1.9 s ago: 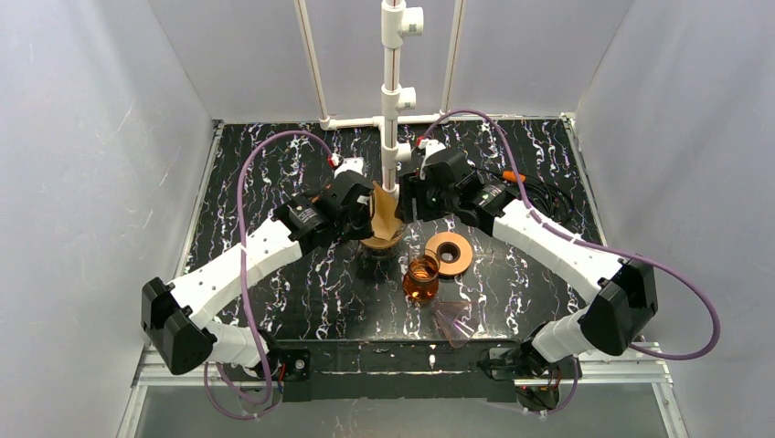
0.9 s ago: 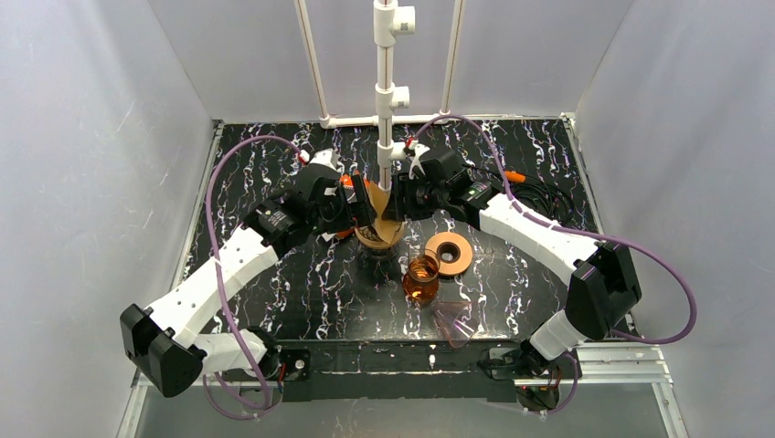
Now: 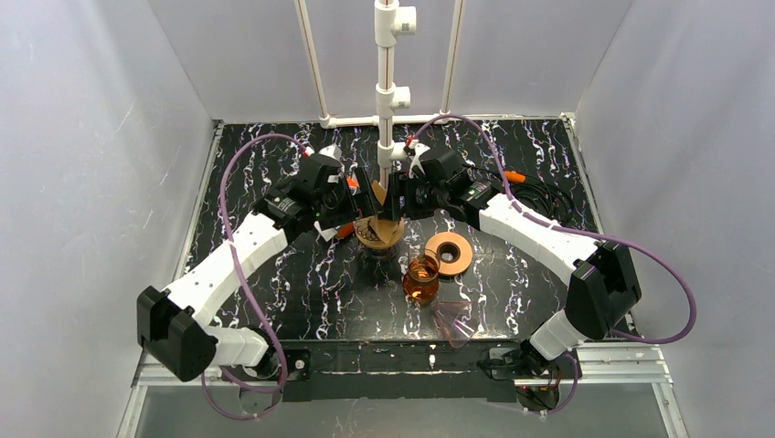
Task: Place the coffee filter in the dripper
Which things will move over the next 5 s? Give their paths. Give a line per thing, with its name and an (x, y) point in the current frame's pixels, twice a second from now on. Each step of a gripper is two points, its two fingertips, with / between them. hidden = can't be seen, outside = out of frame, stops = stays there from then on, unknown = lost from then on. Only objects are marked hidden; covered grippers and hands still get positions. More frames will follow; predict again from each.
robot's left gripper: (347, 218)/(381, 208) (344, 221)/(370, 216) (331, 222)/(357, 220) (338, 219)/(372, 217) (337, 225)/(366, 222) (332, 225)/(359, 224) (348, 225)/(375, 221) (348, 220)/(373, 216) (361, 216)/(372, 215) (368, 212)/(369, 212) (355, 214)/(360, 215)

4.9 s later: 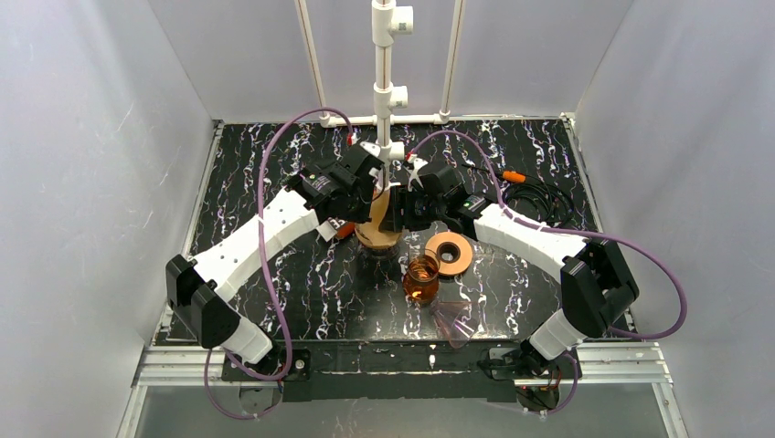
robot's left gripper: (357, 214)/(361, 214) (335, 210)/(364, 217) (333, 222)/(361, 223) (334, 220)/(362, 219) (338, 221)/(369, 220) (336, 224)/(365, 221) (337, 224)/(367, 220) (338, 213)/(370, 208) (330, 214)/(361, 209) (324, 215)/(353, 209) (322, 213)/(350, 206)
robot's right gripper: (380, 227)/(397, 225) (381, 225)/(399, 223) (385, 223)/(397, 221) (391, 219)/(400, 218) (386, 219)/(402, 218) (388, 220)/(397, 220) (384, 218)/(402, 217) (388, 207)/(409, 208) (390, 207)/(406, 207) stops

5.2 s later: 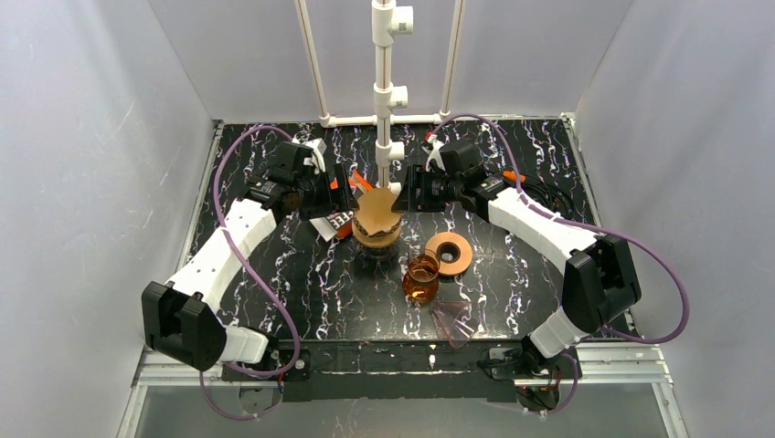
robot's left gripper: (329, 213)/(357, 206) (331, 219)/(358, 213) (328, 220)/(356, 213) (325, 215)/(356, 208) (324, 213)/(355, 206) (320, 217)/(350, 211) (314, 219)/(344, 214) (320, 215)/(351, 209) (335, 207)/(365, 201) (339, 214)/(366, 208) (331, 220)/(358, 214)
robot's right gripper: (393, 207)/(411, 208) (388, 207)/(401, 208) (387, 211)/(399, 212) (387, 207)/(408, 208) (391, 203)/(412, 205) (401, 207)/(418, 208) (404, 208)/(421, 208) (393, 203)/(411, 203) (383, 212)/(399, 214) (375, 215)/(392, 216) (375, 209)/(397, 210)

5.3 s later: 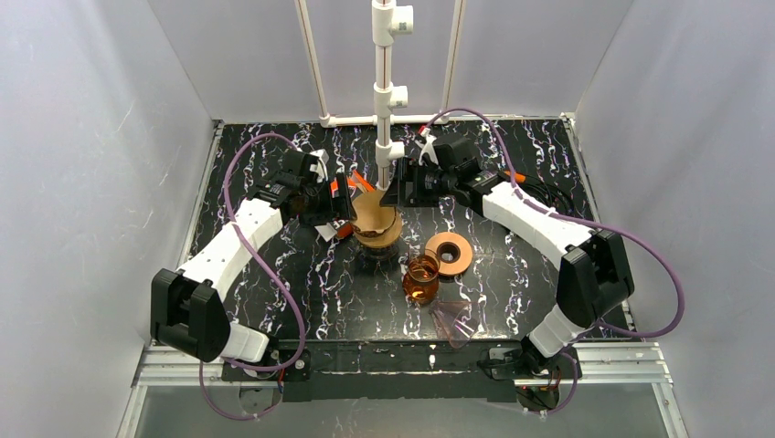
wooden ring holder: (449, 253) (449, 253) (449, 253) (449, 253) (449, 253) (449, 253) (451, 254) (453, 250) (456, 216) (453, 209) (445, 219)
robot's left gripper: (326, 222)/(355, 216) (330, 212)/(362, 205) (328, 210)/(360, 204) (319, 221)/(348, 221) (325, 243)/(351, 239) (325, 249)/(352, 241) (325, 252)/(352, 244) (327, 252)/(354, 243) (334, 250)/(358, 239) (366, 248)/(386, 241) (415, 243)/(431, 239)
robot's right gripper: (382, 202)/(404, 203) (388, 194)/(411, 197) (397, 196)/(420, 200) (436, 213)/(461, 218) (459, 235)/(489, 241) (460, 251)/(490, 256) (455, 257)/(479, 257) (467, 253)/(479, 252) (467, 213)/(481, 213) (463, 208)/(477, 207) (453, 217)/(465, 216)

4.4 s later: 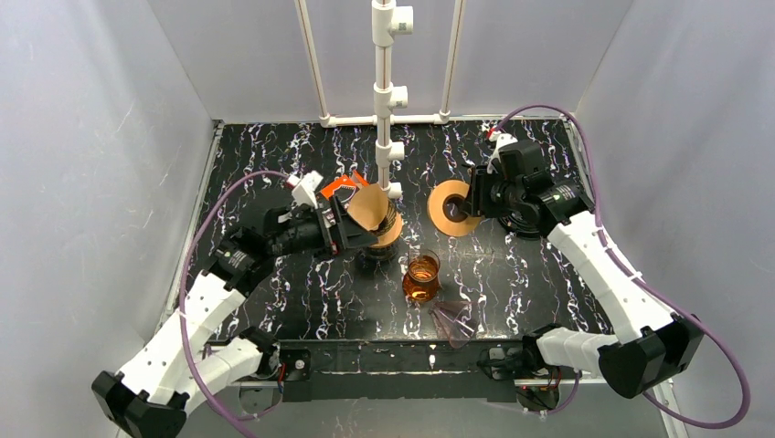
wooden ring holder: (454, 208) (446, 218) (441, 224) (436, 226) (421, 251) (421, 278) (426, 269) (425, 263) stops
robot's left gripper: (357, 247)/(377, 238) (412, 246)/(429, 242) (422, 230)/(428, 228) (420, 231)/(423, 230) (403, 255)/(405, 254) (402, 280)/(405, 279) (408, 273)/(410, 272) (408, 268)/(410, 267) (408, 265)/(409, 264) stops
robot's right gripper: (464, 207)/(478, 206) (454, 216)/(467, 215) (449, 223)/(461, 222) (443, 221)/(460, 220) (439, 220)/(467, 220) (438, 226)/(466, 227) (437, 228)/(464, 230) (435, 233)/(461, 235) (434, 235)/(460, 238) stops

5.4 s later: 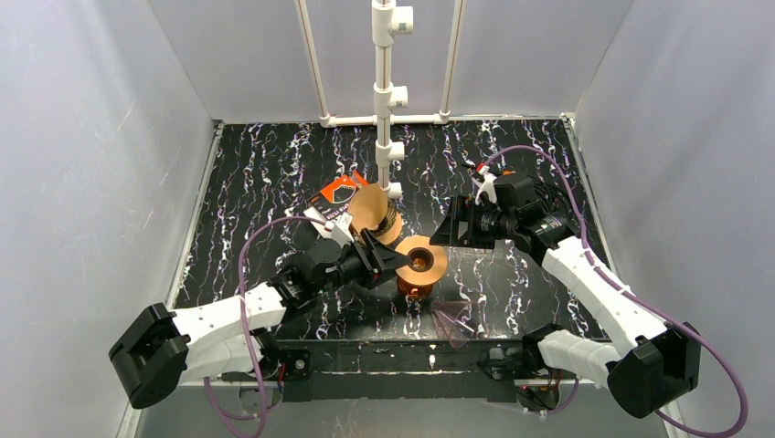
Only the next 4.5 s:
clear cone dripper: (455, 322) (455, 322) (455, 322) (455, 322) hidden hidden hidden hidden (471, 334) (485, 324)
robot's left gripper: (399, 269)/(410, 258) (379, 273)/(402, 259) (370, 280)/(402, 276) (408, 292)/(445, 311) (445, 313)/(477, 336) (442, 310)/(470, 329) (449, 319)/(459, 326) (448, 321)/(449, 323) (449, 319)/(451, 321) (456, 312)/(458, 314)
robot's right gripper: (431, 240)/(456, 242) (431, 240)/(456, 242) (432, 239)/(458, 241) (439, 242)/(464, 247) (448, 248)/(474, 255) (450, 251)/(475, 259) (450, 251)/(475, 258) (450, 249)/(475, 256) (454, 233)/(480, 239) (467, 201)/(497, 203)

